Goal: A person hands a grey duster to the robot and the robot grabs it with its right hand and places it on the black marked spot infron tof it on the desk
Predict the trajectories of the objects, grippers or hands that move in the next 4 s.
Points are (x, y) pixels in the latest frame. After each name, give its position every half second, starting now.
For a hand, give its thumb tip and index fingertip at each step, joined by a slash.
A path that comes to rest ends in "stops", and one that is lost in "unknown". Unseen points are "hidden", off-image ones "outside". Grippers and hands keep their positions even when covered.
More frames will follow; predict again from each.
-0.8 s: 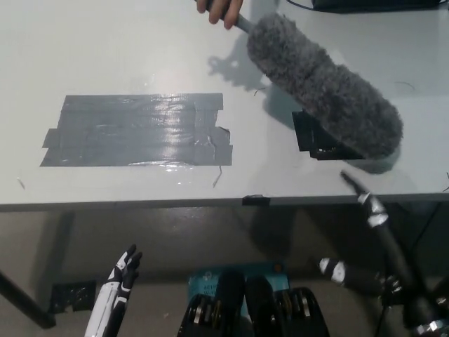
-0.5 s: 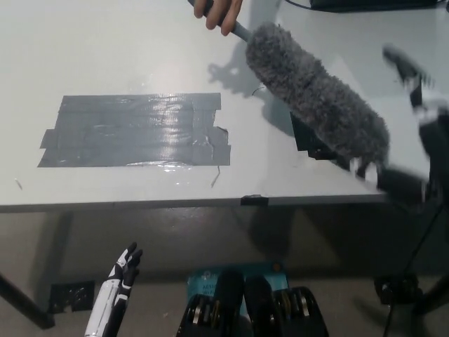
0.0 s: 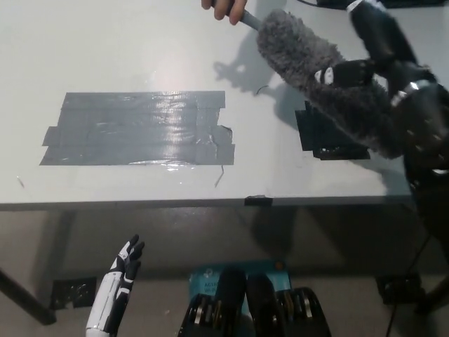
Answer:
grey duster: (314, 70) (311, 77) (317, 62) (332, 37) (339, 60) (343, 96) (345, 108) stops
right robot hand: (309, 79)/(345, 10) (308, 100)/(332, 51) (316, 93)/(330, 50) (338, 65)/(342, 13) (354, 83)/(345, 35) (353, 104)/(335, 56) outside outside (361, 129)/(398, 1)
human hand: (196, 0)/(206, 7) (191, 4)/(211, 22) (187, 6)/(214, 30) outside outside outside outside outside outside

